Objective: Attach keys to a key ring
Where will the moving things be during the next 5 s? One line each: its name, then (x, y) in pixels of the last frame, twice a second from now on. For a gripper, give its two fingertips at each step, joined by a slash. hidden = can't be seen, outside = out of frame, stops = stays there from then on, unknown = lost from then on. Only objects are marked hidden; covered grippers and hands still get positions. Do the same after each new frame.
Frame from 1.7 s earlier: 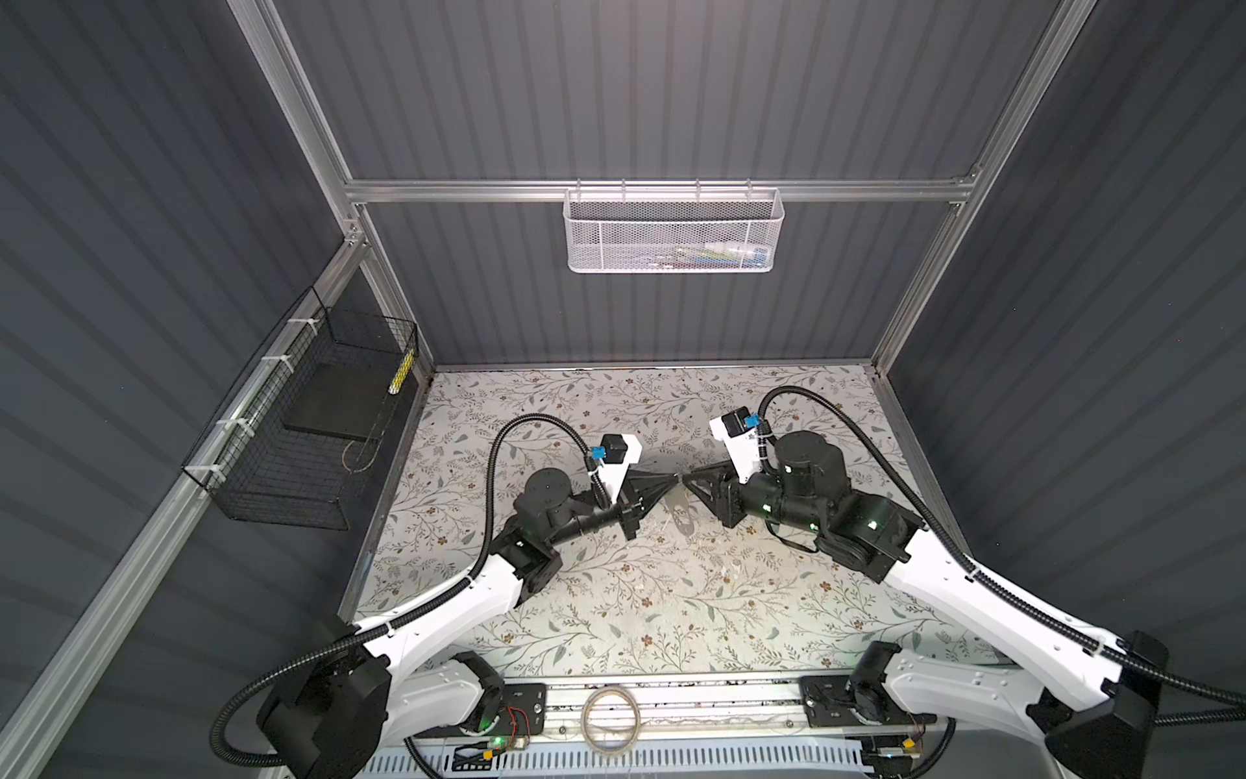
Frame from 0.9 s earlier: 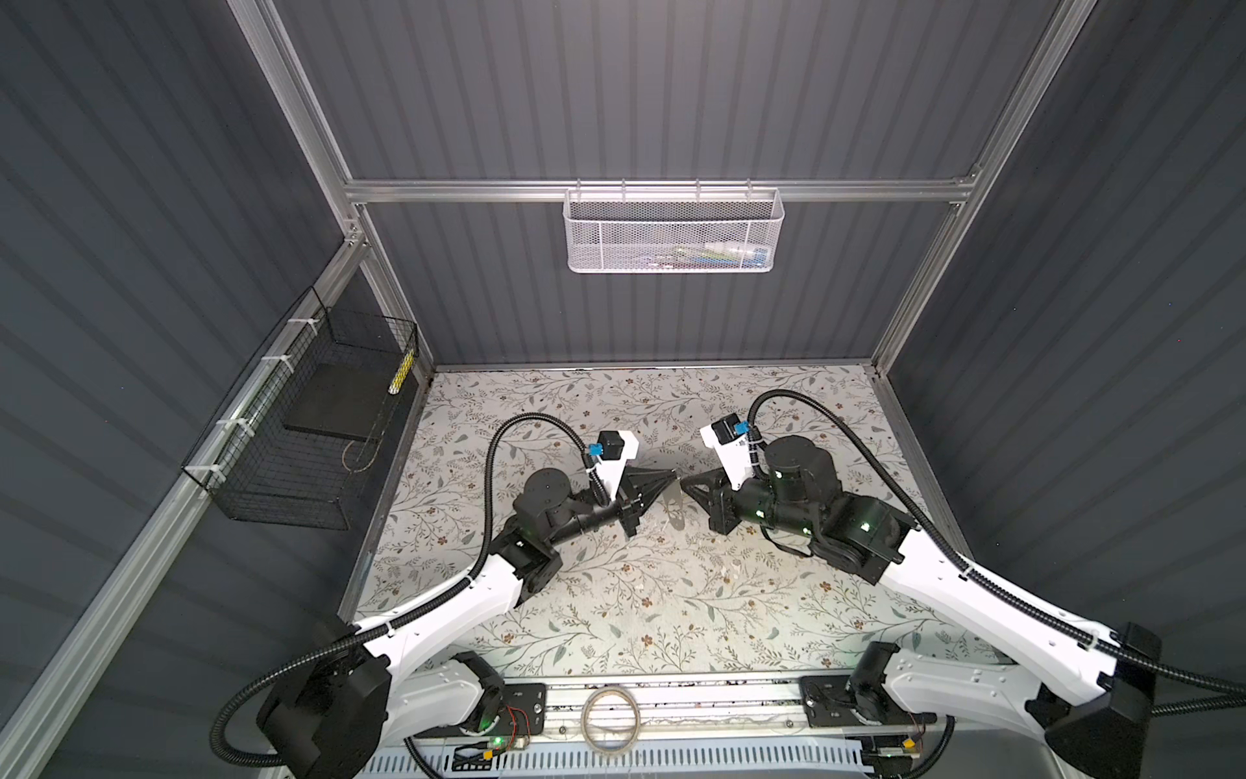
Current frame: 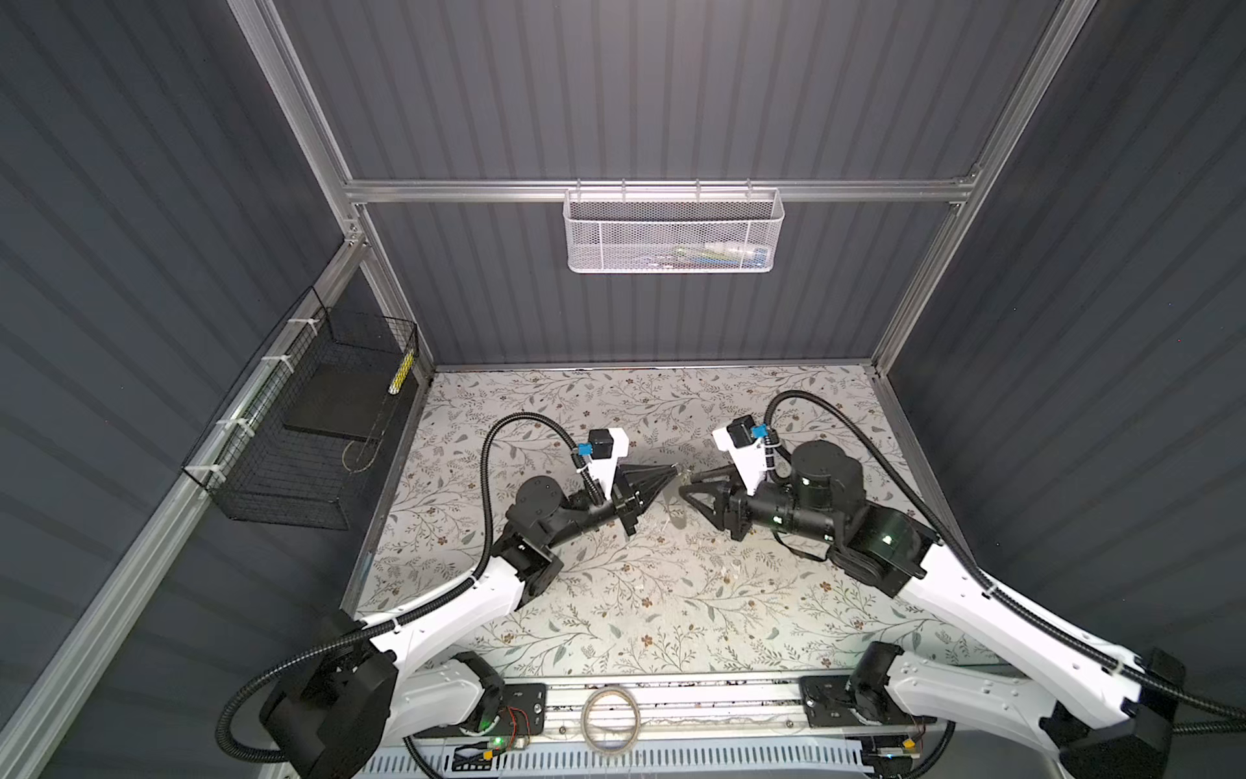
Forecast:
robot's right gripper: (680, 490)/(691, 479) (700, 475)/(714, 466) (692, 480)/(702, 471) (687, 486)/(698, 476) (691, 481)/(699, 474) (688, 478)/(688, 478) (681, 481)/(682, 481) (676, 480)/(676, 479) (666, 499)/(675, 484) (714, 471)/(723, 459) (697, 478)/(702, 471)

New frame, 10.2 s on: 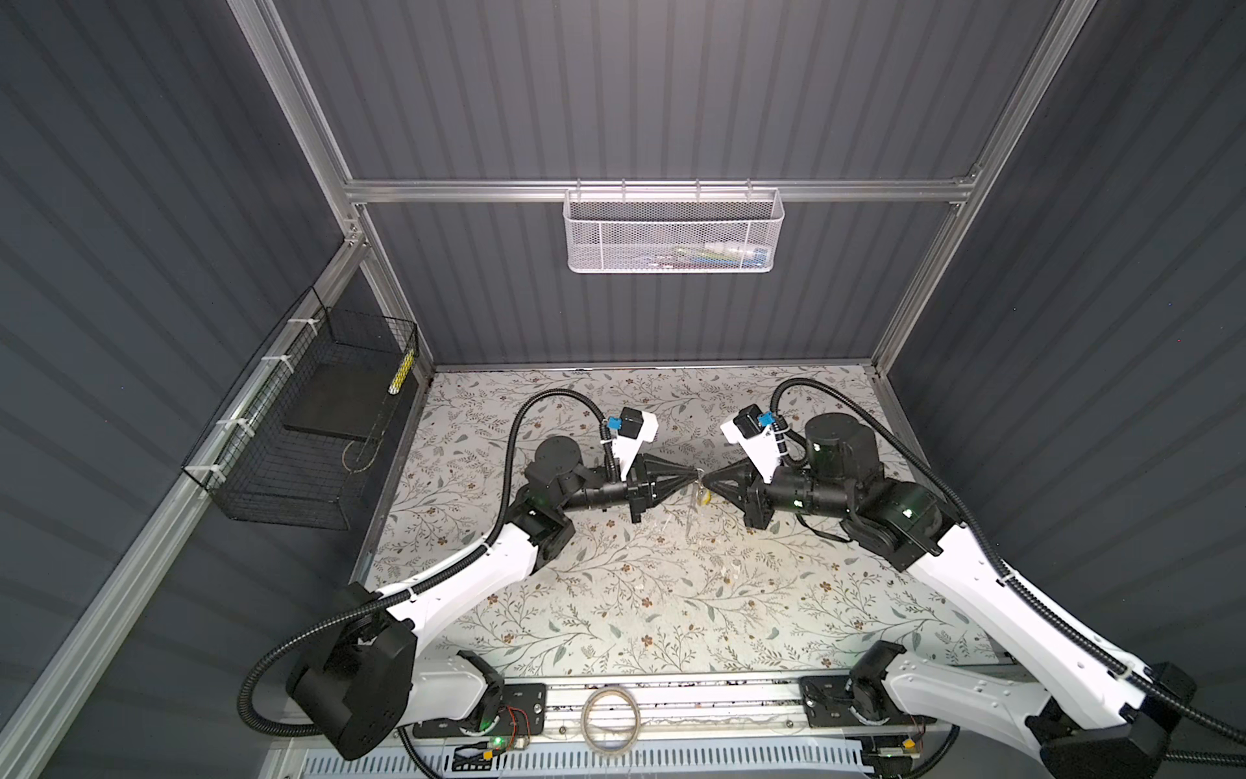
robot's left gripper: (698, 476)/(698, 476) (699, 472)/(699, 472) (699, 471)/(699, 471) (697, 471)/(697, 471) (693, 459)/(695, 466) (675, 445)/(681, 458) (684, 465)/(689, 480) (703, 484)/(706, 500) (704, 482)/(708, 498) (709, 489)/(711, 500) (709, 497)/(709, 497)

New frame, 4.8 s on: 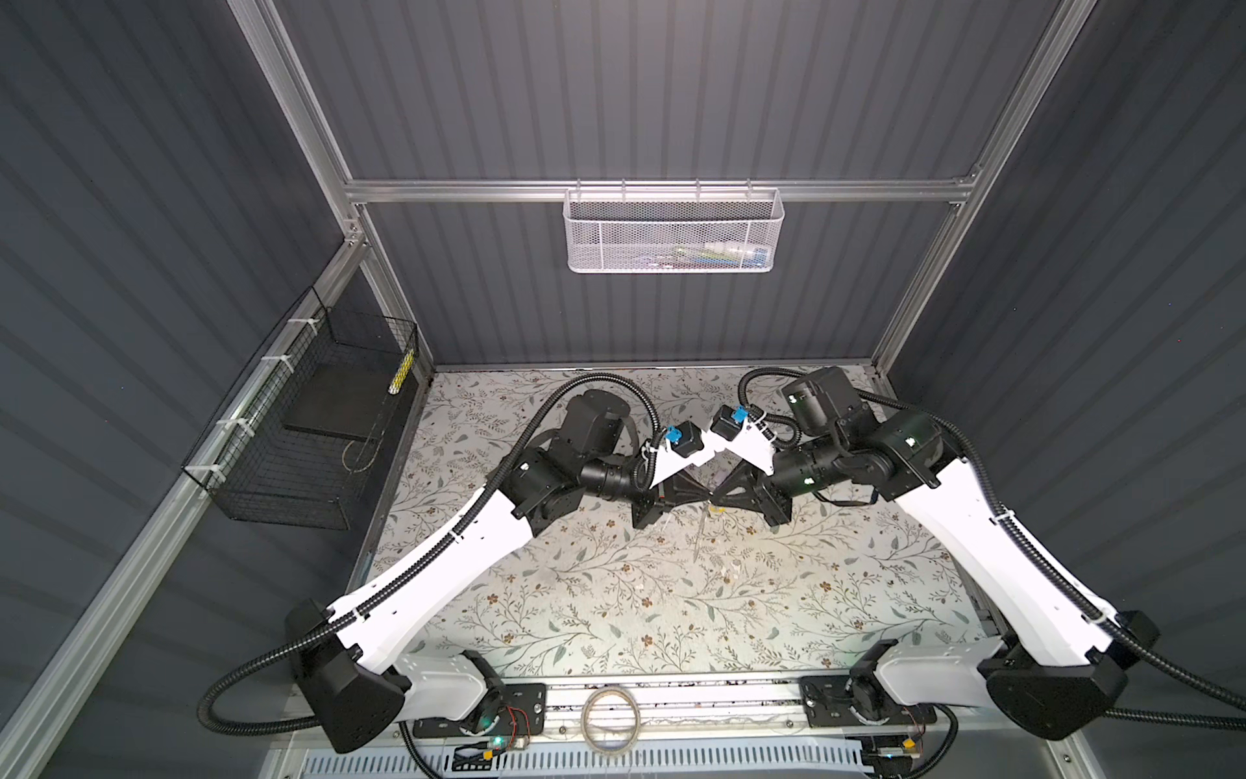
yellow-headed key: (714, 508) (711, 507) (717, 485) (720, 471) (714, 476) (714, 479) (715, 482) (716, 485) (718, 489) (720, 493) (711, 501)
robot's left gripper: (709, 497)/(709, 497) (707, 498)/(707, 498) (709, 483)/(709, 483) (716, 469)/(716, 469) (710, 469)/(710, 469) (704, 466)/(704, 467) (700, 467)/(700, 467) (710, 477)/(710, 477) (712, 477)/(712, 477) (713, 478)/(713, 478) (692, 453)/(699, 466)
robot's right gripper: (713, 501)/(713, 501) (713, 500)/(718, 488) (719, 489)/(729, 476) (714, 482)/(717, 478) (706, 486)/(706, 485) (699, 482)/(699, 481) (696, 489)/(702, 480) (726, 469)/(732, 461) (719, 480)/(725, 471) (717, 478)/(718, 478) (707, 478)/(707, 478)

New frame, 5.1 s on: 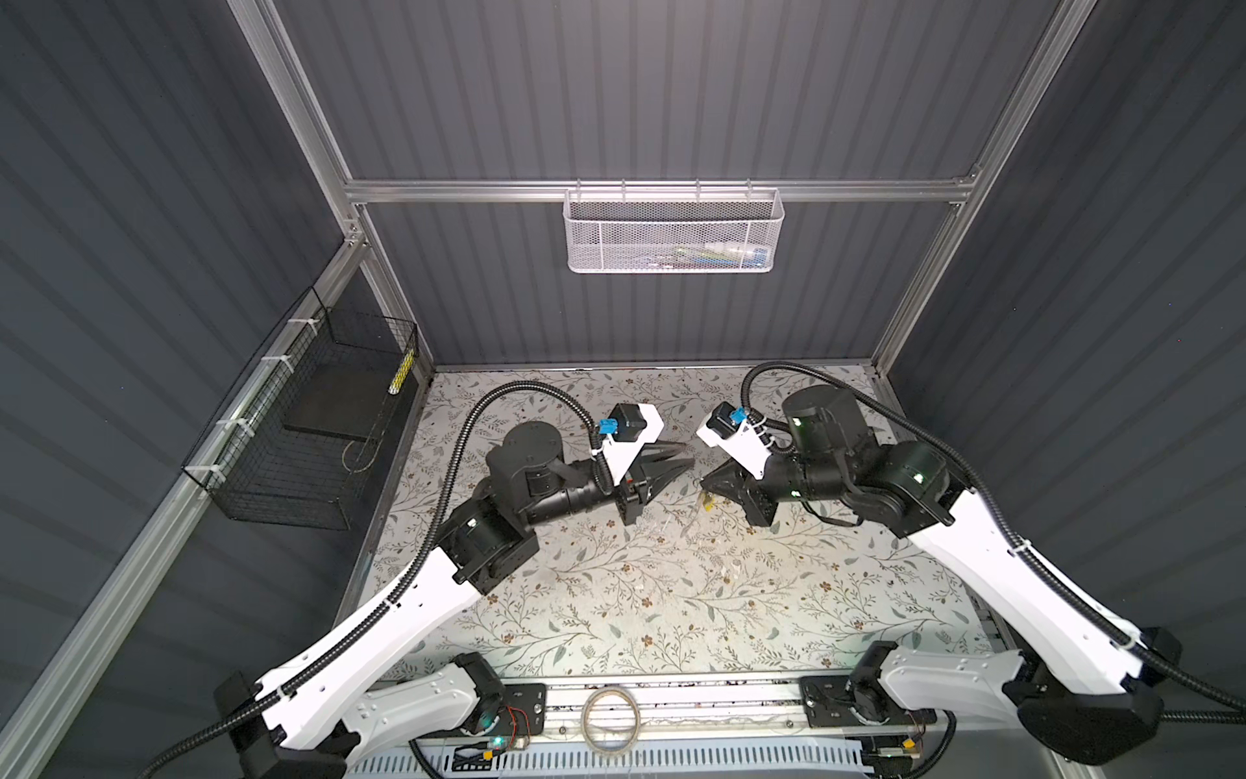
metal plate with key ring: (701, 508) (695, 516) (693, 520) (693, 524) (689, 518) (693, 512) (693, 512) (681, 513) (672, 509) (676, 507) (688, 511)
robot's left gripper: (686, 449)/(693, 462) (678, 474)/(683, 485) (688, 487)/(692, 499) (692, 496)/(693, 498) (694, 496)/(694, 496) (697, 486)/(697, 486) stops

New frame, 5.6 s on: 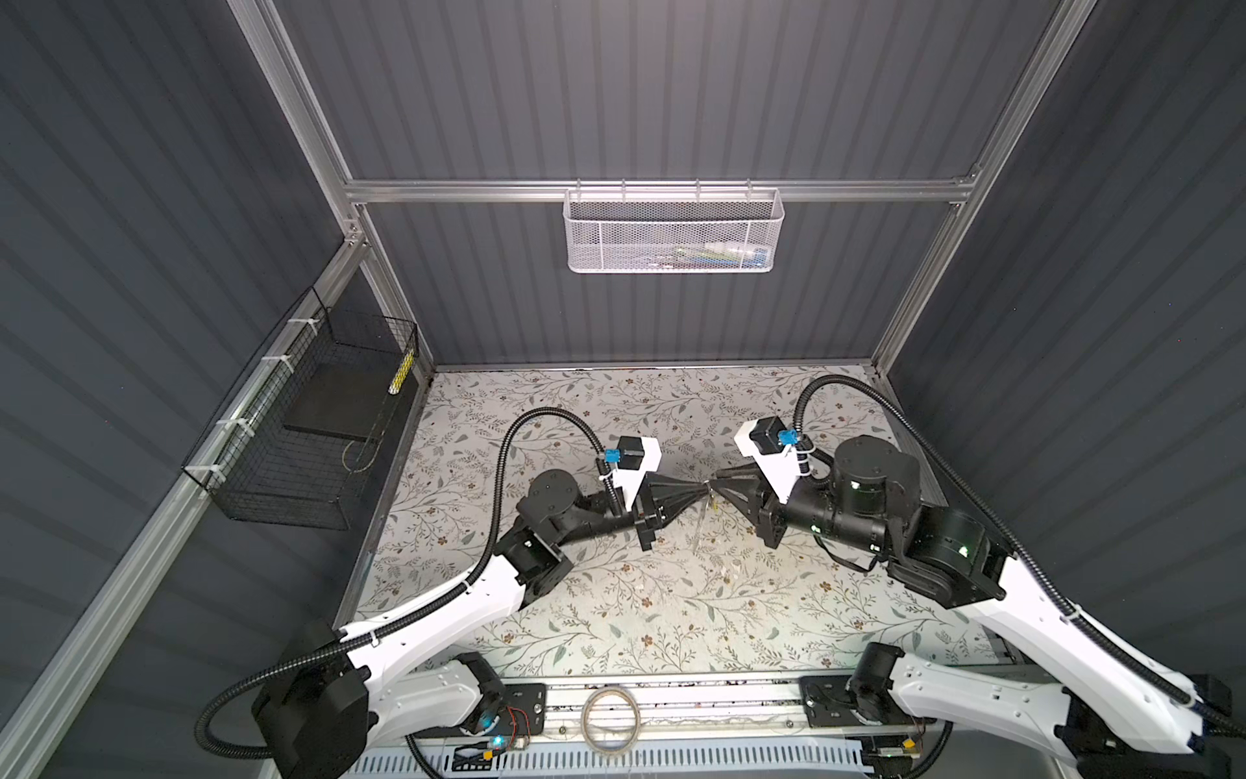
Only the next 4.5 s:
yellow-headed key: (714, 497) (717, 500) (720, 505) (722, 510) (724, 518) (722, 522) (721, 520) (720, 517) (720, 510) (724, 501)
robot's right gripper: (712, 482)/(717, 475) (710, 488)/(714, 482) (714, 491)/(714, 490) (716, 490)/(716, 490) (717, 497)/(717, 496) (715, 504)/(715, 504) (714, 505)/(714, 504) (713, 502)/(713, 502) (715, 500)/(718, 490) (731, 503)/(738, 490)

